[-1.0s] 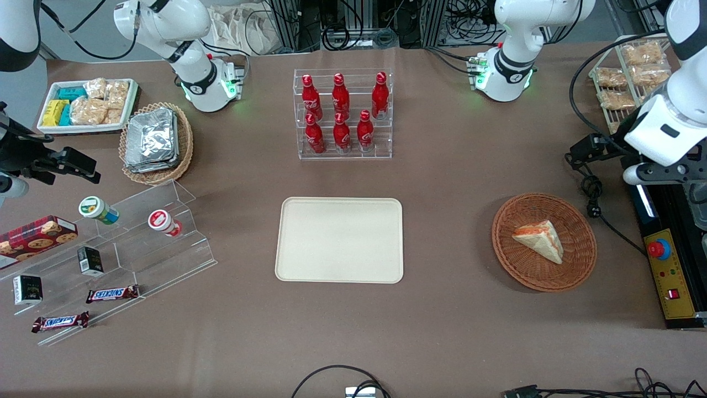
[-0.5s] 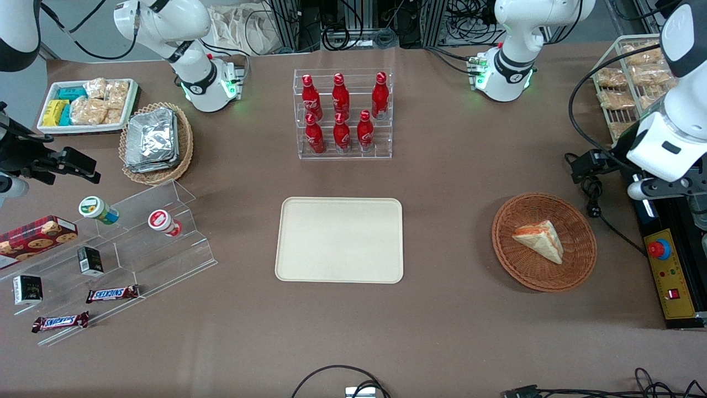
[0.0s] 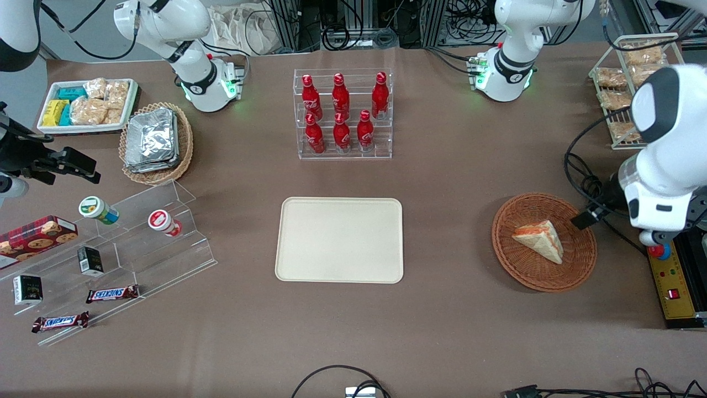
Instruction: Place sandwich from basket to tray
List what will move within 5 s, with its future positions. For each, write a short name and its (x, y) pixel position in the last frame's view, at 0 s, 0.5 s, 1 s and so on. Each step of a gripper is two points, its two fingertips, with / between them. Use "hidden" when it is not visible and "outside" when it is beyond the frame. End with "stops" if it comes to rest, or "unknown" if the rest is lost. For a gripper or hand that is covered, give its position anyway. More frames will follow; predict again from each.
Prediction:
wrapped triangular sandwich: (540, 239) (540, 239) (540, 239) (538, 236) (537, 232) (535, 229) (485, 227) (430, 225) (384, 224) (385, 230) (386, 234)
gripper: (575, 222)/(604, 199) (558, 250)/(575, 221) (548, 254)/(559, 226) (540, 247)/(551, 220) (539, 240)/(544, 229) (538, 222)/(543, 217) (470, 206)/(476, 203) (403, 202)/(410, 201) (384, 211)/(390, 211) (385, 217)/(390, 217) (386, 224)/(391, 224)

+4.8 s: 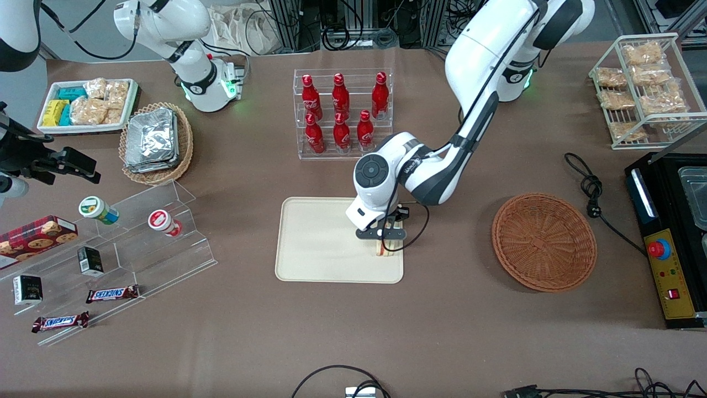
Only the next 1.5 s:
gripper: (385, 222)/(390, 222) (383, 227)/(396, 227) (371, 230)/(402, 225) (418, 225)/(454, 216)

